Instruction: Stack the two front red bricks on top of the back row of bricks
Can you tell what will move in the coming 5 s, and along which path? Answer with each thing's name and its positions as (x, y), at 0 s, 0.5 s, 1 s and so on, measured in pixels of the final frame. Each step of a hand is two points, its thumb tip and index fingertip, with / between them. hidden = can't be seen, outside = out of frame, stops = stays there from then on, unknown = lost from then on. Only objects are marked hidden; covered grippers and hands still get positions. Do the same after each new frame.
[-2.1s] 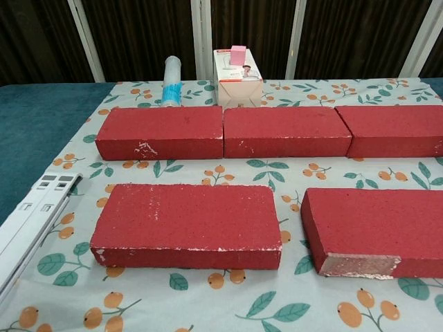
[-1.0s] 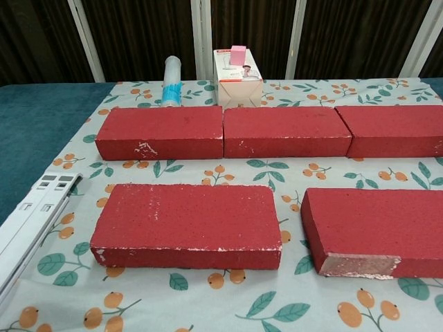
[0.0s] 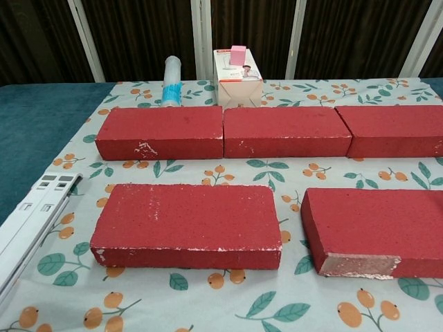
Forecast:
red brick with chipped grey patch: (397, 232) (397, 232) (397, 232) (397, 232) (397, 232) (397, 231) (395, 229) (394, 226) (397, 200) (388, 149) (361, 116)
right robot hand: outside (442, 246)/(430, 171) (442, 255)/(412, 179) (442, 260)/(393, 182) (442, 263)/(389, 184) (439, 265)/(387, 186) (433, 262)/(384, 186) (429, 257)/(383, 186) (433, 227)/(386, 162) (422, 167)/(380, 115) (387, 128)/(354, 87)

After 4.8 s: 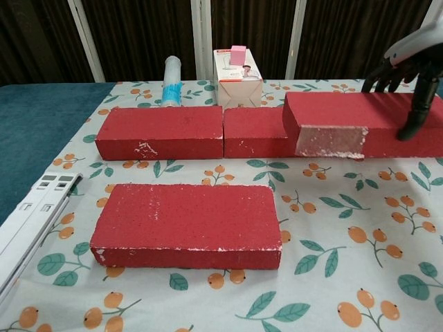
red brick with chipped grey patch: (370, 124) (347, 103) (332, 96) (339, 101) (338, 105) (331, 109) (328, 108) stops
right robot hand: (400, 136)/(363, 94) (368, 115)/(341, 76) (351, 107)/(327, 69) (356, 111)/(333, 76) (354, 115)/(331, 81) (346, 118)/(325, 84) (344, 118)/(321, 84) (343, 118)/(320, 82) (342, 117)/(319, 81) (343, 105)/(318, 68) (392, 96)/(361, 32)

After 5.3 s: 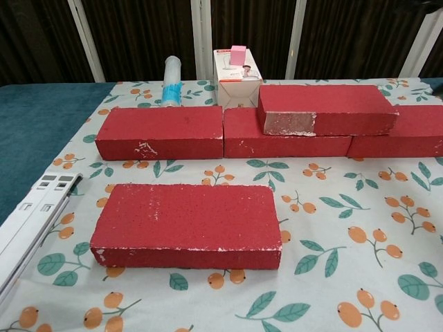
left robot hand: outside outside outside (10, 169)/(96, 93) (59, 192)/(134, 123) (105, 226)/(168, 154) (129, 233)/(182, 159) (150, 234)/(193, 158) (152, 240)/(195, 165) (154, 251)/(198, 177) (156, 255)/(200, 181)

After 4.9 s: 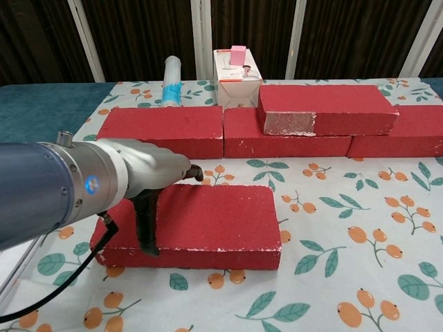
red brick with white-flecked edges: (188, 226) (188, 226) (186, 227) (183, 213) (186, 175) (182, 128) (168, 96) (168, 84) (172, 92) (180, 100) (189, 104)
left robot hand: (156, 255)/(200, 180) (156, 257)/(199, 183) (150, 258)/(194, 185) (148, 241)/(190, 172) (152, 204)/(191, 136) (150, 151)/(185, 92) (139, 111)/(174, 65) (140, 96)/(177, 56) (146, 104)/(180, 65) (155, 111)/(186, 73) (163, 115)/(194, 77)

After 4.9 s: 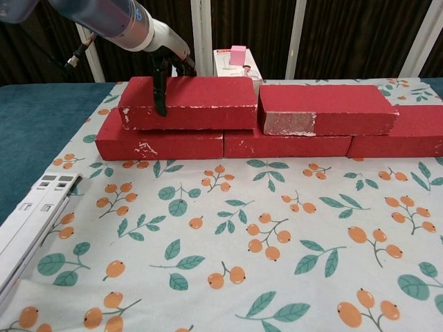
red brick with white-flecked edges: (188, 103) (191, 105) (194, 106) (197, 108) stops
left robot hand: (163, 115)/(193, 77) (166, 116)/(195, 79) (169, 117)/(198, 80) (172, 119)/(201, 81) (175, 119)/(202, 81) (173, 121)/(201, 82) (172, 119)/(201, 80) (173, 118)/(201, 82) (174, 117)/(201, 81) (158, 93)/(188, 57) (71, 86)/(108, 61)

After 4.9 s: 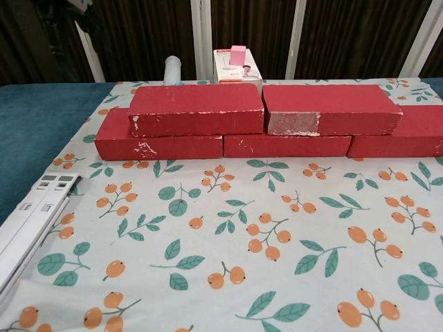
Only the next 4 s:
left robot hand: (73, 80)/(109, 55) (58, 124)/(96, 97) (78, 136)/(115, 107) (94, 144)/(129, 115) (97, 144)/(132, 114) (86, 131)/(122, 102) (42, 113)/(88, 66) outside outside

